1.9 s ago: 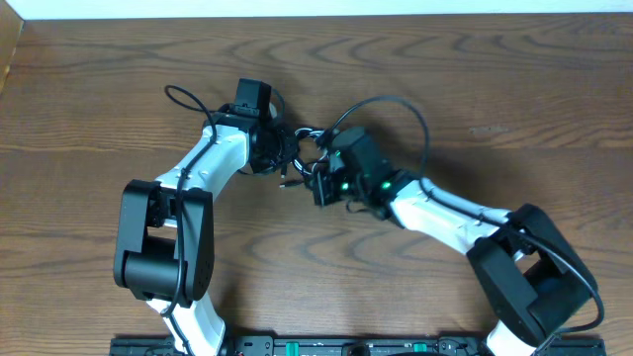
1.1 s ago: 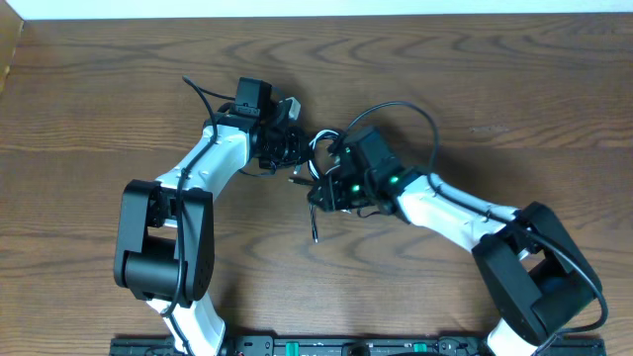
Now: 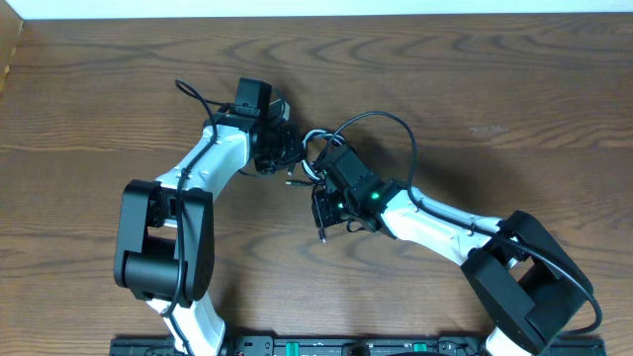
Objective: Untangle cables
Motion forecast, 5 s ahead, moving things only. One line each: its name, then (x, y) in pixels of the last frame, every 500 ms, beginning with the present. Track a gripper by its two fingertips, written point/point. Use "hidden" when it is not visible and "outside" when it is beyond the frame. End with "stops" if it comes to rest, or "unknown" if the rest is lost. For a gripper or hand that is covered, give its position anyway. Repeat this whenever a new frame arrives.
robot's left gripper: (302, 156)/(307, 154) (290, 159)/(306, 153) (292, 160)/(309, 156) (285, 160)/(307, 155) (287, 159)/(306, 156) (292, 158)/(300, 156) (293, 141)/(307, 138) (295, 141)/(305, 139) (296, 151)/(298, 151) (289, 151)/(290, 150) (285, 146)/(298, 142)
robot's right gripper: (313, 209)/(314, 209) (301, 205)/(319, 201) (313, 193)/(334, 191) (329, 188)/(354, 189) (331, 187)/(366, 188) (350, 189)/(350, 189) stops

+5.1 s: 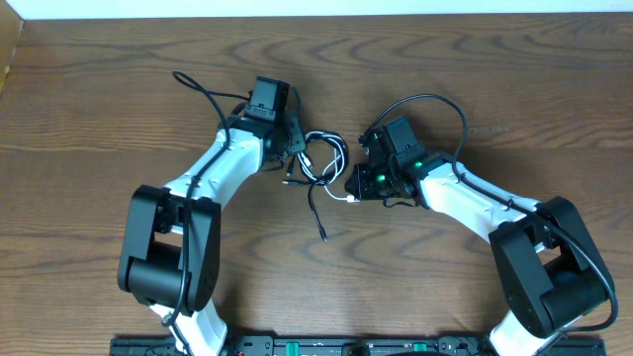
black cable: (319, 171) (319, 171) (320, 169) (321, 167) (319, 168) (317, 168) (318, 168) (318, 168) (320, 167) (325, 165) (331, 163)
robot's left gripper: (288, 144)/(301, 140) (296, 148)/(309, 145) (300, 150)/(303, 150) (298, 151)/(299, 151) (302, 152)/(304, 152) (294, 150)/(296, 149) (298, 151)/(300, 150) (299, 151)/(300, 150) (304, 152)/(305, 151) (314, 150)/(315, 150) (319, 150)/(320, 150)
robot's right gripper: (346, 187)/(353, 187) (346, 187)/(353, 187) (346, 187)/(353, 187) (327, 184)/(341, 184) (329, 187)/(344, 187) (313, 206)/(328, 202) (308, 212)/(319, 207) (313, 208)/(319, 205) (314, 201)/(314, 201) (317, 158)/(317, 158) (329, 153)/(329, 153)

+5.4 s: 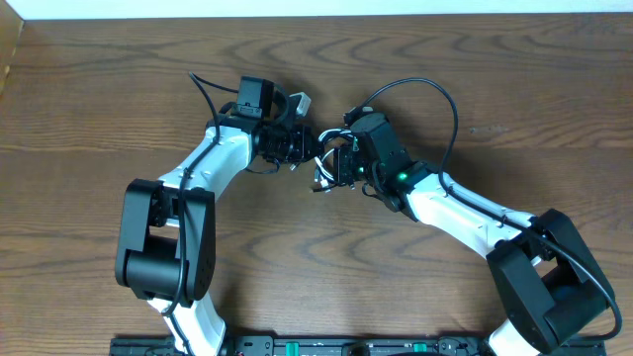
black cable: (336, 162) (348, 165) (354, 164) (354, 163) (358, 159) (360, 151) (348, 142) (342, 138) (342, 138) (342, 138) (347, 141)
white cable: (336, 158) (347, 165) (349, 165) (349, 165) (350, 165) (349, 162) (335, 152) (325, 147) stops
robot's left gripper: (322, 150)/(324, 149) (332, 152)/(333, 152) (332, 152)/(333, 152) (332, 152)/(333, 152) (332, 152)/(333, 152) (332, 152)/(333, 152) (309, 152)/(310, 151) (304, 151)/(306, 150) stops
robot's right gripper: (337, 153)/(337, 153) (344, 145)/(347, 146) (372, 139)/(386, 142) (379, 165)/(395, 169) (398, 145)/(415, 150) (396, 134)/(416, 136) (363, 162)/(379, 160) (322, 192)/(324, 192) (316, 179)/(331, 181) (319, 180)/(326, 181) (326, 177)/(326, 177)

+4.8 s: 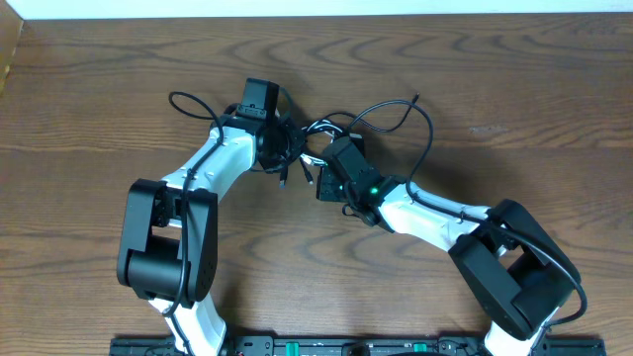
black cable: (342, 138) (354, 144) (363, 148) (367, 149) (372, 150) (375, 152) (374, 154) (370, 154) (367, 158) (368, 164) (370, 167)
white cable: (322, 147) (334, 151) (342, 154) (346, 156) (350, 158) (356, 159) (357, 160) (354, 162) (354, 164) stops
robot's left gripper: (304, 151)/(305, 150) (315, 146)/(316, 146) (327, 147)/(328, 147) (328, 147)/(330, 147) (330, 148)/(331, 148) (341, 150)/(342, 150) (342, 150)/(343, 150) (338, 152)/(339, 152) (332, 152)/(333, 153) stops
robot's right gripper: (326, 179)/(326, 179) (329, 163)/(329, 163) (340, 151)/(340, 151) (347, 144)/(347, 144) (352, 148)/(352, 148) (343, 149)/(359, 150) (364, 126)/(369, 126) (414, 128)/(448, 135) (389, 146)/(417, 138) (375, 165)/(395, 149) (374, 174)/(388, 156)

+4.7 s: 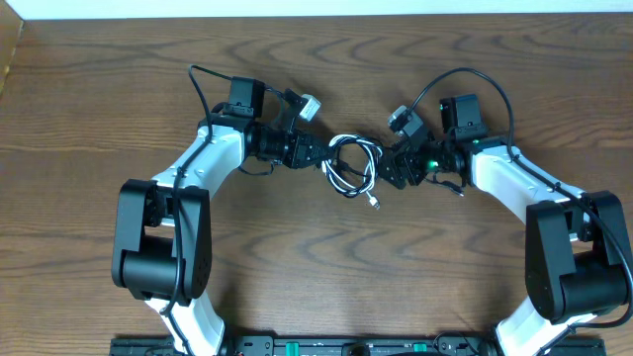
black cable: (370, 166) (371, 168) (368, 163) (372, 162) (375, 155) (374, 151) (368, 151) stops
white cable: (352, 167) (352, 167) (352, 162) (357, 162) (360, 156) (363, 155) (360, 153) (359, 153) (357, 154) stops
robot's right gripper: (372, 171)/(390, 152) (372, 164)/(386, 149) (370, 146)/(375, 143) (378, 143)/(378, 143) (385, 124)/(385, 124) (399, 118)/(399, 118) (400, 112)/(400, 112) (396, 114)/(396, 114) (392, 129)/(392, 129) (387, 134)/(387, 134) (382, 135)/(382, 135)

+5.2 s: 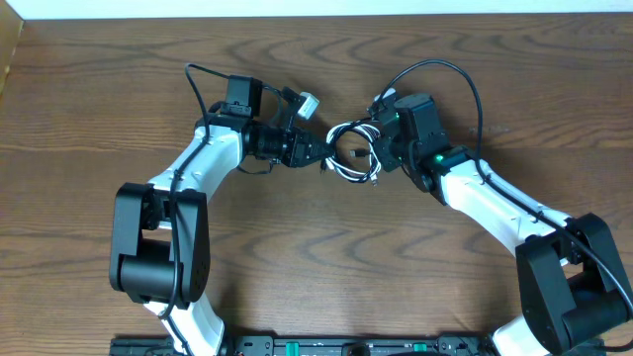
white cable: (353, 152) (351, 153) (350, 153) (347, 149) stops
robot's left gripper: (332, 150)/(334, 151) (329, 149)/(336, 153) (328, 148)/(335, 153) (331, 155)/(341, 159) (328, 158)/(335, 159) (319, 156)/(329, 157) (322, 151)/(334, 152) (322, 148)/(333, 149) (327, 150)/(334, 150) (320, 148)/(326, 149) (319, 142)/(324, 143)
robot's right gripper: (381, 133)/(381, 133) (367, 137)/(367, 137) (367, 141)/(367, 141) (366, 131)/(366, 131) (366, 132)/(366, 132) (366, 132)/(366, 132) (366, 132)/(366, 132) (366, 132)/(366, 132) (366, 132)/(366, 132) (365, 135)/(365, 135) (367, 150)/(367, 150)

